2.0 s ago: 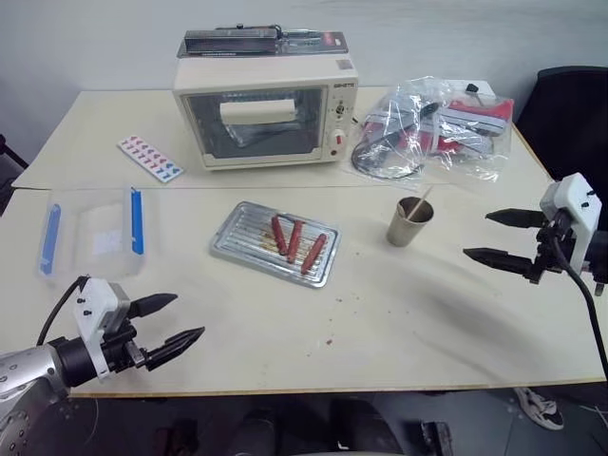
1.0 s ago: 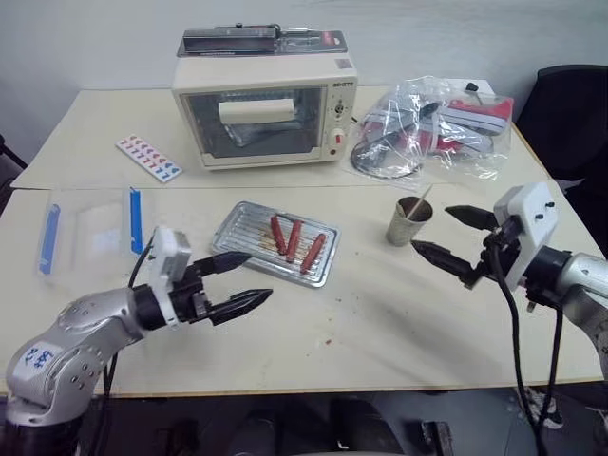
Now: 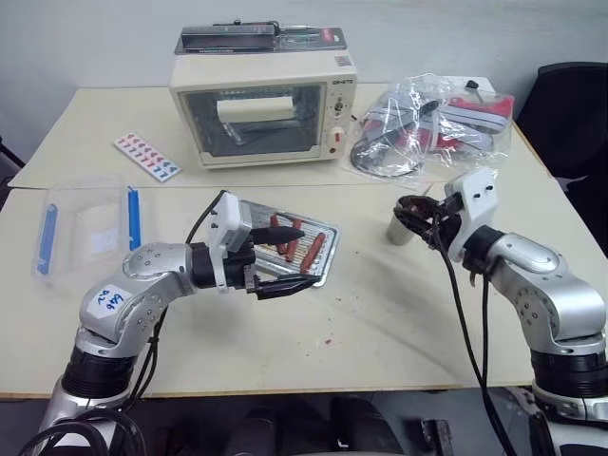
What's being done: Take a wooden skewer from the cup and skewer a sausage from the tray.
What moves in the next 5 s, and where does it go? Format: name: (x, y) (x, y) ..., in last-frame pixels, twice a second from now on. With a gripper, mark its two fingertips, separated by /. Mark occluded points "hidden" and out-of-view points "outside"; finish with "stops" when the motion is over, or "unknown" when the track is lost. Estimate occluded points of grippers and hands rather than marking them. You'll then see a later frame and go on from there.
wooden skewer: (412, 209) (413, 210) (419, 185) (403, 160) (373, 182) (370, 180) (369, 180) (363, 172) (272, 184) (208, 193) (211, 197)
left gripper: (305, 234)/(321, 278) (305, 231)/(320, 275) (298, 220)/(317, 262) (301, 198)/(325, 236) (326, 184)/(348, 215) (347, 185)/(358, 202) (353, 184)/(358, 191) (348, 177)/(352, 182) (257, 187)/(261, 193) (196, 196)/(200, 201) (200, 200)/(204, 204)
right gripper: (402, 199)/(393, 210) (402, 199)/(398, 205) (421, 162)/(418, 167) (431, 126)/(429, 131) (404, 153)/(401, 157) (403, 155)/(400, 159) (400, 157)/(397, 161) (402, 152)/(401, 168) (360, 193)/(358, 200) (314, 258)/(308, 263) (295, 251)/(289, 256)

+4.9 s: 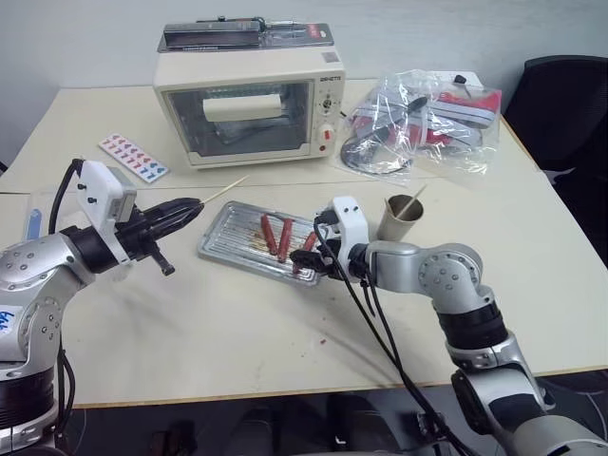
wooden skewer: (211, 198) (212, 194) (215, 188) (215, 187) (216, 189) (218, 186) (241, 208) (276, 245) (281, 249) (283, 253) (285, 255)
red sausage: (304, 253) (305, 254) (304, 253) (304, 252) (304, 250) (303, 250) (320, 249) (353, 250) (364, 255) stops
left gripper: (199, 200)/(203, 205) (201, 196)/(205, 201) (203, 192)/(207, 197) (203, 191)/(207, 196) (205, 192)/(209, 197) (206, 190)/(210, 195) (225, 209)/(227, 215) (254, 241)/(253, 249) (256, 244)/(255, 252) (257, 247)/(257, 255) (260, 249)/(260, 256)
right gripper: (295, 252)/(290, 256) (294, 248)/(288, 253) (300, 247)/(291, 257) (304, 246)/(293, 259) (306, 247)/(297, 258) (306, 247)/(299, 256) (324, 244)/(319, 256) (358, 243)/(354, 260) (369, 247)/(365, 264) stops

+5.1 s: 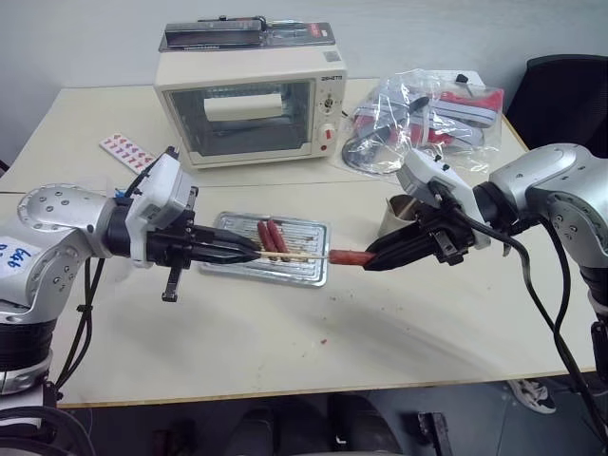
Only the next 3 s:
wooden skewer: (285, 255) (295, 251) (303, 249) (302, 256) (235, 232) (76, 204) (31, 225)
red sausage: (362, 259) (353, 257) (351, 255) (351, 256) (272, 215) (93, 174) (38, 199)
left gripper: (261, 249)/(260, 256) (274, 246)/(273, 254) (282, 244)/(281, 252) (279, 252)/(279, 259) (213, 239)/(216, 245) (64, 224)/(69, 227) (28, 238)/(33, 240)
right gripper: (367, 251)/(363, 268) (359, 249)/(354, 266) (356, 247)/(351, 264) (351, 204)/(351, 239) (339, 154)/(328, 197) (318, 148)/(306, 197) (317, 153)/(303, 199)

